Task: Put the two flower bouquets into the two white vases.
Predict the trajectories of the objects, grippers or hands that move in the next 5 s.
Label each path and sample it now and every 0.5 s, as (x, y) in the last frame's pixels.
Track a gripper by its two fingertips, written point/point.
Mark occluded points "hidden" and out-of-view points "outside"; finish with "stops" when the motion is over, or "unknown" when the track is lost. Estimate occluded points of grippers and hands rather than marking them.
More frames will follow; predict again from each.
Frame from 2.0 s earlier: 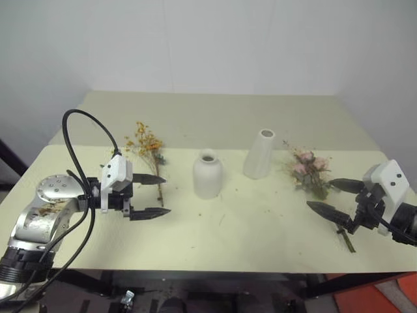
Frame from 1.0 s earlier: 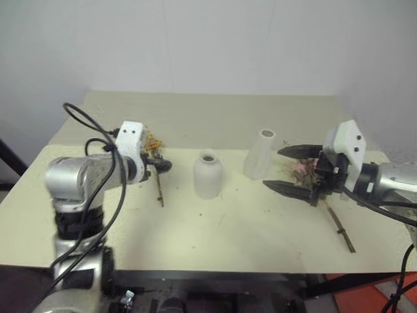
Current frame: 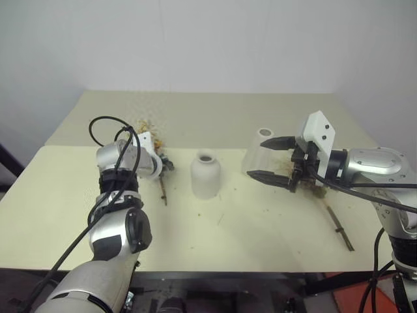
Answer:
yellow flower bouquet: (153, 156) (157, 155) (124, 66) (157, 38) (204, 50) (195, 56) (199, 65) (208, 91) (220, 120) (223, 132) (221, 132)
left gripper: (147, 170)/(167, 168) (159, 170)/(164, 170) (145, 89)/(149, 87) (180, 58)/(183, 57) (220, 80)/(223, 82) (213, 89)/(216, 91) (214, 100)/(216, 102) (208, 113)/(211, 123) (201, 126)/(206, 146) (184, 127)/(193, 150) (168, 127)/(176, 153)
right gripper: (259, 144)/(246, 172) (259, 145)/(246, 173) (264, 145)/(249, 173) (271, 152)/(254, 178) (276, 155)/(258, 181) (275, 158)/(257, 183) (273, 160)/(255, 185) (273, 160)/(255, 185) (274, 160)/(255, 184) (274, 160)/(257, 184) (288, 169)/(271, 189)

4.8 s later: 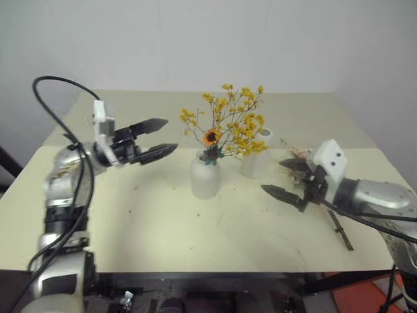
pink rose bouquet: (315, 185) (313, 184) (311, 183) (327, 139) (349, 86) (367, 38) (348, 25) (314, 31) (313, 27) (304, 38) (296, 47)
left gripper: (168, 121)/(179, 145) (169, 137)/(173, 165) (170, 153)/(168, 186) (169, 137)/(173, 165) (173, 118)/(184, 143) (180, 105)/(194, 126) (186, 112)/(198, 133) (186, 117)/(198, 139) stops
right gripper: (278, 162)/(261, 186) (302, 178)/(287, 194) (325, 193)/(313, 202) (332, 160)/(324, 164) (344, 115)/(338, 118) (352, 69)/(348, 71) (327, 48)/(323, 48) (292, 61)/(288, 61) (291, 57)/(287, 57) (282, 70)/(278, 70) (276, 81)/(272, 81)

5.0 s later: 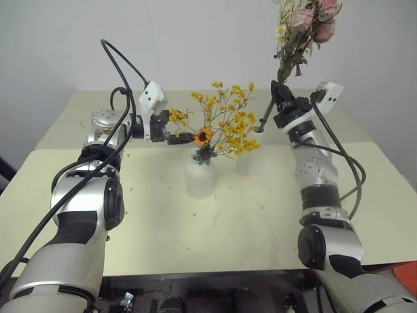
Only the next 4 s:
pink rose bouquet: (296, 47) (289, 55) (285, 58) (281, 61) (276, 68) (266, 86) (274, 93) (281, 95) (287, 96)
left gripper: (184, 115)/(196, 136) (184, 115)/(196, 136) (185, 115)/(196, 136) (186, 115)/(195, 136) (186, 115)/(195, 136) (186, 115)/(195, 136) (174, 112)/(184, 135) (147, 135)/(155, 160) (128, 152)/(137, 181)
right gripper: (276, 81)/(272, 81) (270, 89)/(267, 89) (267, 92)/(263, 92) (264, 96)/(260, 96) (266, 101)/(255, 100) (271, 112)/(251, 116) (304, 134)/(281, 146) (345, 154)/(325, 172) (371, 165)/(352, 186)

